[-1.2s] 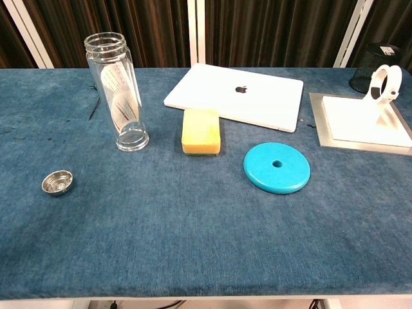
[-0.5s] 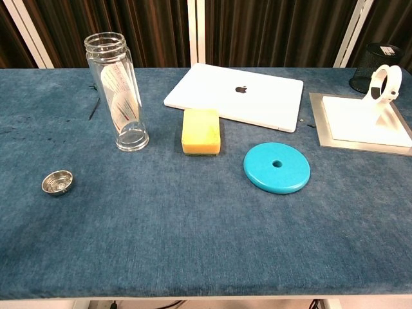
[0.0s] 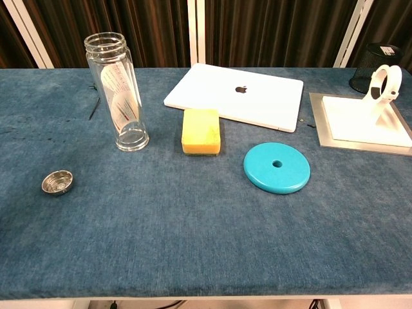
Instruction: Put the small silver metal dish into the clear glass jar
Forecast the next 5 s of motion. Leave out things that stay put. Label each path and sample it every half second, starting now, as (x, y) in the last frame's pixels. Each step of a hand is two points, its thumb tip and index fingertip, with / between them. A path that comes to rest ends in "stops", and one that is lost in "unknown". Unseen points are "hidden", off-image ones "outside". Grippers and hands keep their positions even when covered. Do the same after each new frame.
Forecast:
left robot hand: outside outside (11, 178)/(41, 139) (33, 184)/(67, 155) (41, 185)/(67, 165) (48, 182)/(65, 172) (51, 181)/(62, 177) (51, 182)/(58, 179) (50, 177)/(55, 175) outside outside

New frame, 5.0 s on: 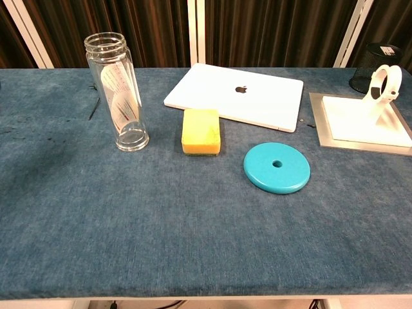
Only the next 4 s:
small silver metal dish: hidden hidden (48, 9) (89, 18) (101, 32) (104, 42) (106, 48) (107, 53) (107, 53)
left robot hand: outside outside (41, 1)/(48, 0) (84, 8)/(89, 3) (97, 22)/(101, 18) (98, 30)/(103, 27) (82, 20)/(91, 17) (62, 5)/(74, 0) outside

